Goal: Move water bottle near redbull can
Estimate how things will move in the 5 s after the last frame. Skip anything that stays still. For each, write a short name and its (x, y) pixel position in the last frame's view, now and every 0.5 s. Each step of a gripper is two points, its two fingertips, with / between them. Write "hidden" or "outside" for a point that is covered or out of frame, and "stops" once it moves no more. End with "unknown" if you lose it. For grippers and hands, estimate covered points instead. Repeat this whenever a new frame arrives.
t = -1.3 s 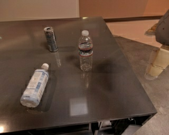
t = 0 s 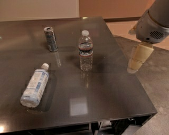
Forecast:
clear water bottle with red-edged label: (86, 51) (86, 51) (86, 51) (86, 51) (86, 51) (86, 50) (84, 48) (81, 43) (76, 36) (69, 33) (65, 33)
robot gripper: (131, 71)/(130, 33) (117, 67)/(119, 32) (106, 64)/(110, 31) (96, 61)/(102, 31) (88, 61)/(95, 31) (84, 55)/(88, 40) (81, 51)/(84, 41) (78, 45)/(80, 36) (73, 39)/(75, 30) (66, 35)/(69, 27) (62, 35)/(65, 27)

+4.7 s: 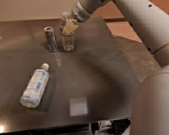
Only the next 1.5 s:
clear water bottle with red-edged label: (67, 32) (64, 33) (63, 35) (62, 36)
robot gripper: (64, 34)/(67, 26) (61, 35)/(64, 27) (60, 36)/(62, 28) (60, 38)/(62, 30)

